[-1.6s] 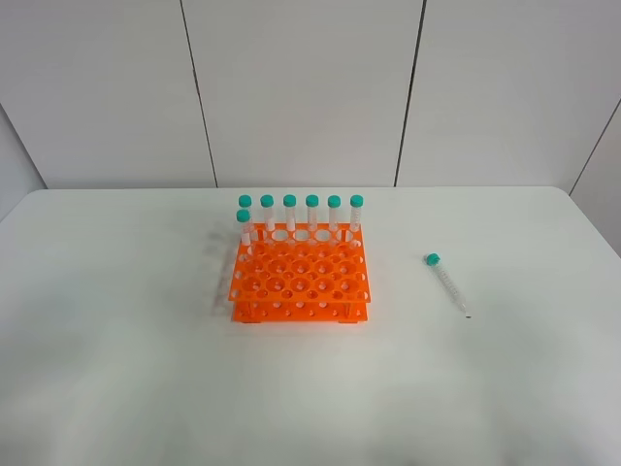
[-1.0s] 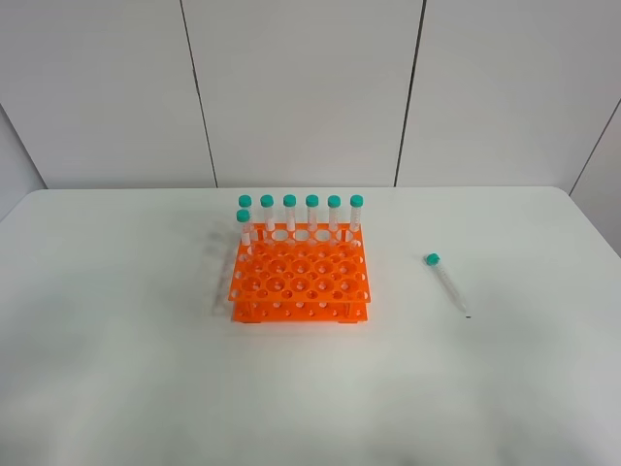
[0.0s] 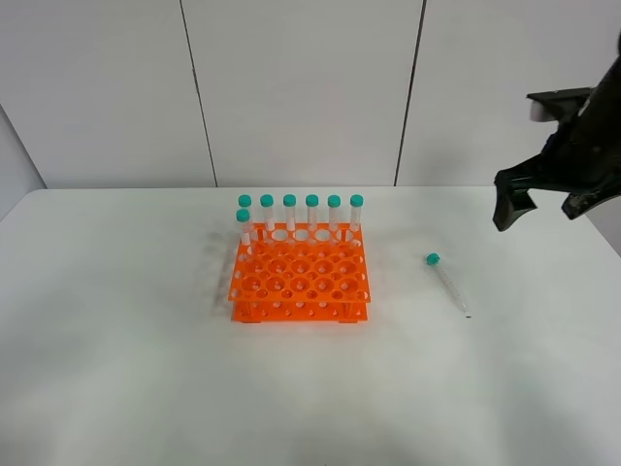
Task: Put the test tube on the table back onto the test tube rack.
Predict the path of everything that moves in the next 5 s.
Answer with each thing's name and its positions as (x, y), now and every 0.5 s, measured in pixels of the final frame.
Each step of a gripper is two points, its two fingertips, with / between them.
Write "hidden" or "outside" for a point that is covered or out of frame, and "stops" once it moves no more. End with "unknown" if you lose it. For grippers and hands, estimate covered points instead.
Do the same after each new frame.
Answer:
clear test tube with green cap: (447, 282) (447, 282) (447, 282) (447, 282) (447, 282) (447, 282) (447, 282) (448, 281) (449, 279) (451, 278) (475, 225)
right gripper: (501, 229)/(569, 217) (482, 243)/(546, 231) (463, 257)/(524, 246) (448, 271)/(507, 260) (436, 285)/(493, 275) (434, 291)/(490, 281) (432, 297)/(487, 287) (433, 301)/(483, 292) (443, 299)/(475, 293) (454, 297)/(467, 294) (477, 247)/(491, 243)

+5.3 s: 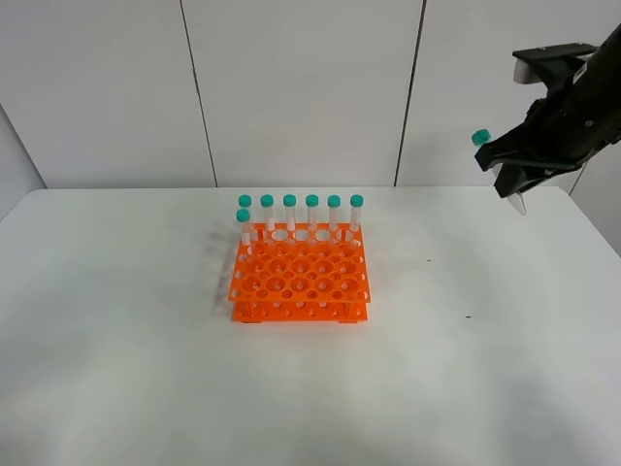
clear test tube with green cap: (501, 171) (423, 180) (399, 219) (387, 210) (387, 206) (374, 209) (337, 214) (317, 203) (309, 215) stops
left gripper: outside outside outside outside outside outside (185, 146)/(151, 171) (262, 146)/(234, 178) (283, 152)/(258, 188) (313, 163)/(286, 196) (312, 151)/(288, 182)
right gripper: (502, 195)/(516, 190) (433, 210)/(445, 202) (409, 253)/(422, 243) (398, 244)/(409, 233) (398, 240)/(409, 229) (385, 243)/(397, 233) (347, 247)/(359, 237) (325, 234)/(337, 226) (319, 245)/(331, 237) stops

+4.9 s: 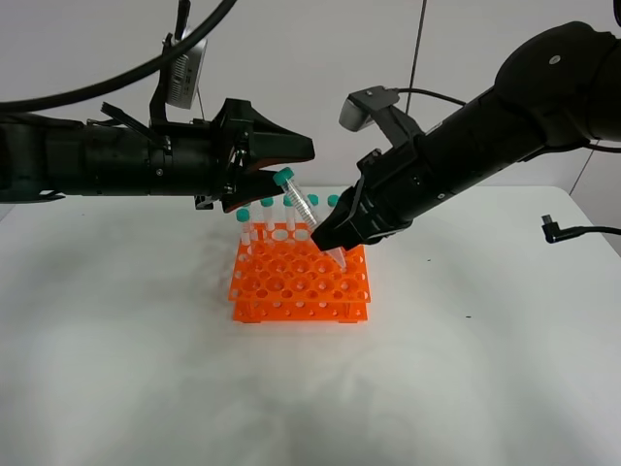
left gripper: (312, 149)/(287, 183) (311, 154)/(289, 181) (308, 160)/(292, 179) (306, 163)/(293, 178) stops
right gripper: (317, 246)/(329, 237) (317, 246)/(329, 237) (317, 246)/(329, 237) (311, 247)/(338, 237) (305, 249)/(348, 237) (324, 231)/(376, 217) (403, 199)/(464, 185) (493, 224)/(556, 216) (543, 306)/(583, 299) (593, 388)/(611, 383) outside

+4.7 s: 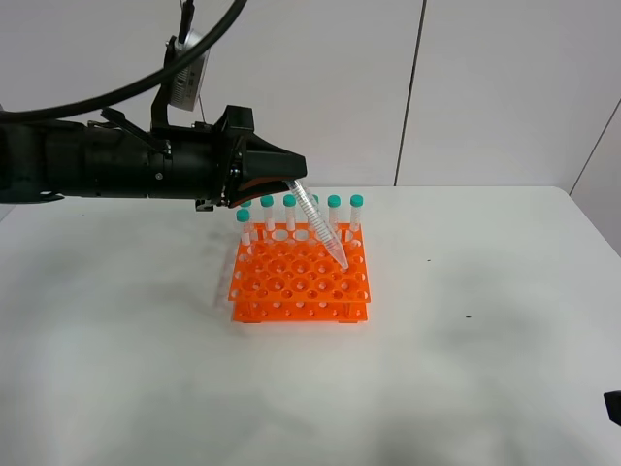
clear test tube with green cap: (314, 217) (314, 216) (314, 215) (308, 206) (275, 161) (205, 166) (225, 190) (264, 205) (278, 219) (269, 211) (268, 217)
left gripper: (305, 167)/(295, 178) (304, 166)/(295, 177) (304, 166)/(295, 177) (297, 154)/(288, 167) (265, 101)/(252, 116) (198, 144)/(212, 135) (216, 163)/(239, 155) (256, 179)/(276, 174) (271, 194)/(291, 189) (259, 186)/(280, 182) (258, 193)/(278, 189)

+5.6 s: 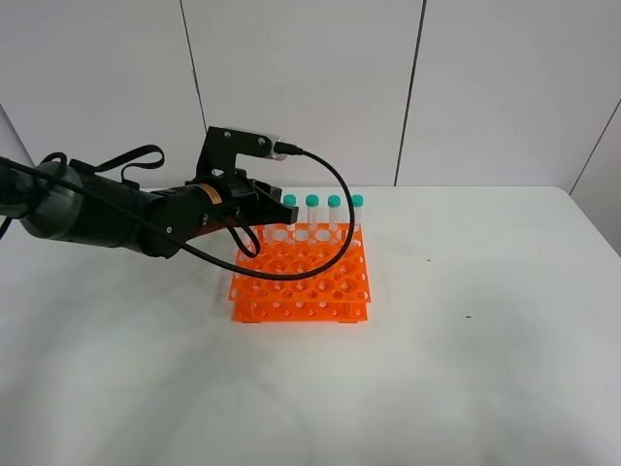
clear test tube with green cap: (268, 222) (270, 232) (270, 239) stops
left gripper: (258, 198)/(279, 194) (259, 208)/(280, 204) (260, 214)/(280, 210) (257, 213)/(278, 209) (258, 215)/(278, 211) (257, 216)/(280, 212) (250, 216)/(285, 216) (246, 210)/(287, 212) (243, 201)/(289, 206) (223, 164)/(271, 169) (170, 218)/(221, 232)

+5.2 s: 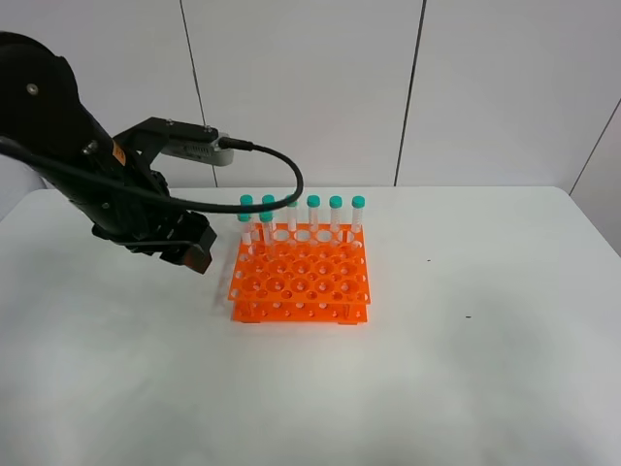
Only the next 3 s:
left gripper: (150, 248)/(202, 266) (35, 261)/(93, 262) (0, 322)/(29, 320) outside outside outside outside

